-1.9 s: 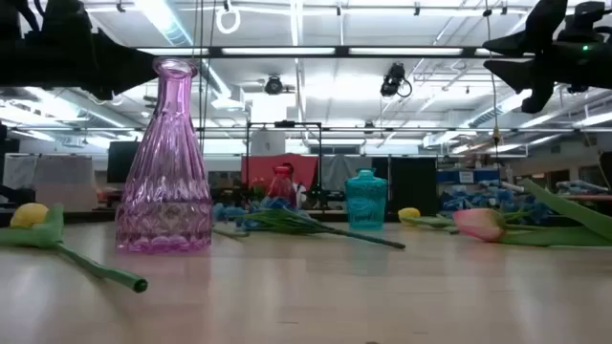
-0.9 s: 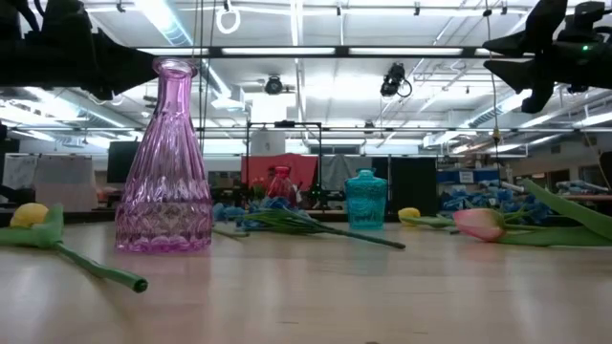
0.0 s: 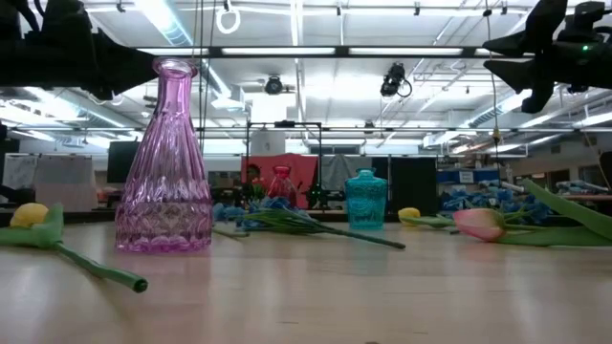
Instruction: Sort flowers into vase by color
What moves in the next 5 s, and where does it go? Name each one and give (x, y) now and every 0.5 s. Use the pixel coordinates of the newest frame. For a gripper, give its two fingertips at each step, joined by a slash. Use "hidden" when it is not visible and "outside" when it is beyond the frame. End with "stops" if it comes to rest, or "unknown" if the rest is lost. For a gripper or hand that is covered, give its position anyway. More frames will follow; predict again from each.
robot's left gripper: (161, 71)/(162, 61) (161, 71)/(162, 61) (161, 71)/(162, 61) (161, 71)/(162, 61) (161, 64)/(159, 49) (156, 46)/(151, 19) (155, 57)/(155, 33) (162, 45)/(166, 19) (166, 112)/(186, 97) (155, 182)/(184, 174) (141, 203)/(173, 202)
robot's right gripper: (483, 46)/(485, 64) (483, 46)/(485, 64) (483, 46)/(485, 64) (483, 46)/(485, 64) (483, 46)/(485, 64) (484, 45)/(485, 63) (486, 34)/(484, 54) (477, 27)/(474, 47) (415, 47)/(416, 60) (387, 71)/(391, 79) (384, 62)/(385, 69)

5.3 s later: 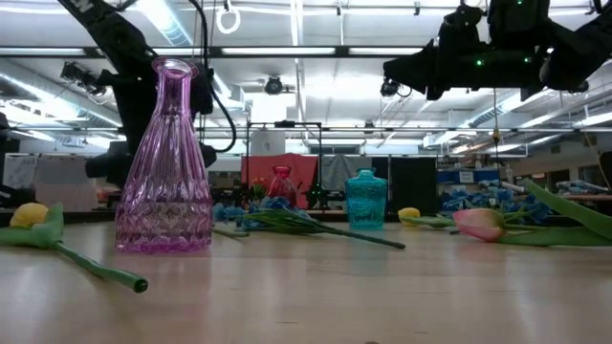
purple glass vase: (165, 164) (165, 164) (165, 164) (165, 164) (165, 164) (165, 164) (165, 164) (165, 164) (165, 164) (152, 165) (137, 165)
yellow tulip: hidden hidden hidden (215, 151) (287, 59) (228, 38) (195, 19) (184, 22) (186, 28) (181, 35) (173, 43)
robot's left gripper: (150, 211)/(182, 209) (146, 224)/(174, 224) (161, 221)/(162, 221) (232, 145)/(233, 145) (306, 41)/(306, 39) outside outside outside outside outside outside
robot's right gripper: (383, 67)/(384, 73) (383, 68)/(384, 74) (383, 69)/(384, 75) (384, 80)/(385, 85) (385, 81)/(386, 87) (386, 92)/(388, 99) (388, 98)/(390, 108) stops

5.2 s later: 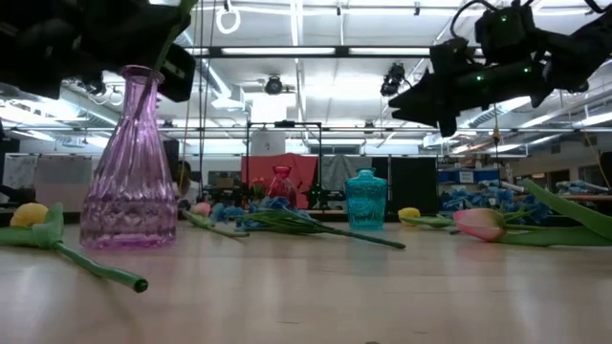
purple glass vase: (131, 165) (151, 166) stops
yellow tulip: (169, 46) (186, 44) stops
yellow tulip: (447, 222) (447, 222) (447, 222) (447, 222) (444, 213) (404, 135) (340, 70) (289, 53) (269, 51) stops
robot's left gripper: (187, 20)/(184, 17) (197, 47)/(172, 24) (186, 66)/(170, 48) (197, 93)/(200, 84) (197, 93)/(200, 83) (203, 78)/(207, 68) (228, 77)/(229, 66) (253, 61)/(254, 50) (261, 57)/(262, 48) (262, 36)/(263, 27) (262, 25)/(262, 16)
robot's right gripper: (388, 105)/(391, 115) (396, 128)/(403, 134) (437, 148)/(445, 153) (456, 220)/(467, 216) (460, 233)/(463, 231) (434, 153)/(434, 153) (332, 37)/(333, 39) (279, 31)/(279, 33) (265, 21)/(265, 22) (264, 3)/(264, 5) outside

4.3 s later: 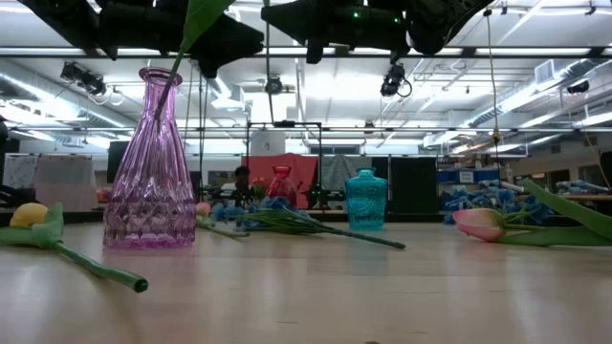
yellow tulip: (268, 50) (267, 49) (266, 48) (266, 48) (269, 52) (263, 54) (236, 50) (195, 40) (160, 23) (162, 31) (170, 39)
robot's left gripper: (262, 46)/(263, 37) (262, 32)/(263, 24) (261, 22)/(262, 13) (280, 36)/(282, 28) (274, 39)/(276, 33) (274, 40)/(274, 39) (235, 13)/(235, 13) (201, 8)/(200, 7) outside outside outside
robot's right gripper: (263, 11)/(263, 12) outside outside (264, 6)/(264, 7) (264, 17)/(264, 18) (264, 21)/(265, 28) outside/(306, 11) (358, 37)/(360, 55) (364, 43)/(368, 60) stops

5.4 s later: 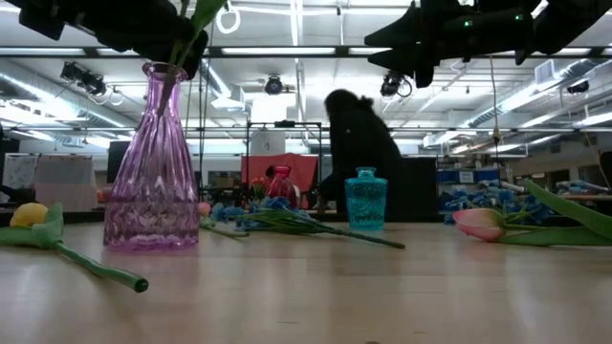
purple glass vase: (154, 164) (173, 165) (176, 166) (176, 166) (176, 166) (176, 166) (176, 166) (184, 167) (189, 167) stops
yellow tulip: (188, 44) (202, 47) (208, 47) (208, 47) (208, 47) (208, 47) (208, 47) (215, 48) (220, 49) stops
yellow tulip: (176, 46) (194, 47) (201, 47) (201, 47) (201, 47) (201, 47) (201, 47) (208, 48) stops
yellow tulip: (57, 243) (57, 243) (57, 243) (57, 243) (57, 243) (57, 243) (54, 241) (60, 212) (83, 129) (109, 21) (136, 55)
robot's left gripper: (190, 34)/(188, 33) (202, 50)/(192, 43) (192, 33)/(174, 18) (106, 108)/(79, 94) (78, 180)/(41, 175) (84, 233)/(43, 237) (48, 249)/(43, 250) (76, 201)/(74, 202) (80, 64)/(77, 63) outside (171, 42)/(171, 42)
robot's right gripper: (364, 42)/(368, 59) (364, 42)/(368, 59) (364, 47)/(368, 64) (366, 68)/(372, 83) (367, 73)/(373, 88) (367, 69)/(373, 84) (367, 69)/(373, 84) (366, 67)/(372, 83) (366, 64)/(372, 80) (365, 60)/(371, 76) (358, 65)/(364, 80)

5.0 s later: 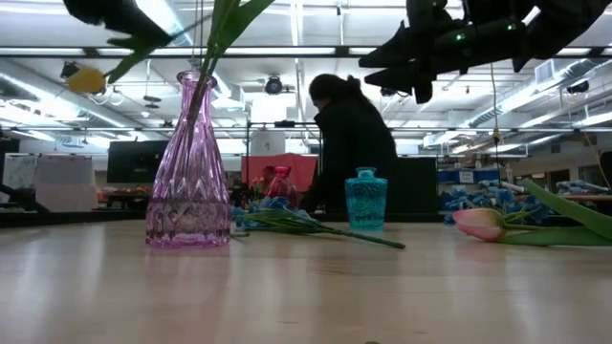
yellow tulip: (136, 55) (145, 118) (165, 155) (168, 175) (176, 190) (180, 206) (184, 220) (184, 220) (184, 220) (184, 220) hidden
blue flower sprig: (295, 223) (295, 223) (293, 223) (287, 225) (279, 225) (279, 225) (279, 226) (279, 226) (279, 226) (279, 226) (270, 226)
robot's left gripper: (171, 42)/(171, 42) (188, 116)/(188, 116) (183, 170)/(182, 171) (182, 183)/(177, 185) (205, 171)/(190, 180) (205, 132)/(201, 143) (185, 142)/(199, 131) (178, 181)/(196, 174) (183, 207)/(204, 197) (191, 228)/(213, 218) (183, 231)/(184, 231)
robot's right gripper: (358, 65)/(364, 80) (352, 63)/(358, 77) (355, 62)/(360, 73) (355, 60)/(360, 71) (355, 59)/(360, 70) (356, 65)/(361, 76) (360, 58)/(363, 70) (362, 60)/(364, 70) (364, 78)/(364, 84) (367, 81)/(364, 87) (370, 78)/(364, 85)

